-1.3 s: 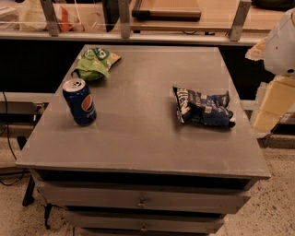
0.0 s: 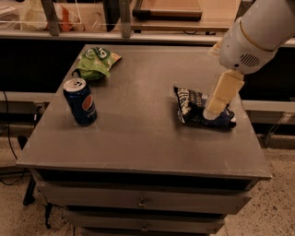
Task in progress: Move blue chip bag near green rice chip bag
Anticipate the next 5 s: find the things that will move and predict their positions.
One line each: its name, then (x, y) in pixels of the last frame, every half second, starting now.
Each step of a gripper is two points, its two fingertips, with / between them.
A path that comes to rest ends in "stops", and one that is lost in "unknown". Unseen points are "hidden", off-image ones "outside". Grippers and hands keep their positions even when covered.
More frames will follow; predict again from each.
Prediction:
blue chip bag: (204, 107) (204, 107) (204, 107) (207, 105) (211, 95) (215, 80) (214, 76) (182, 60) (152, 51) (130, 47) (121, 49)
robot gripper: (208, 117)/(210, 52) (191, 116)/(196, 66) (183, 113)/(187, 89) (188, 109)/(190, 96) (195, 93)/(196, 87) (198, 76)/(199, 70) (198, 73)/(199, 67) (168, 57)/(169, 51) (139, 49)/(140, 43) (117, 47)/(118, 41) (108, 48)/(108, 42)

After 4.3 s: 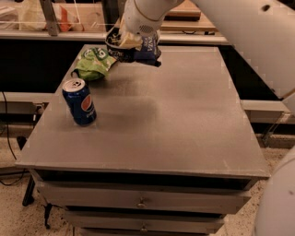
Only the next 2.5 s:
blue chip bag: (133, 47) (124, 48) (114, 49) (112, 69) (119, 75) (124, 78)
robot gripper: (120, 47)/(121, 41) (111, 48)/(111, 42) (101, 48)/(101, 42) (103, 63)/(100, 29) (109, 68)/(104, 16) (114, 69)/(108, 10)

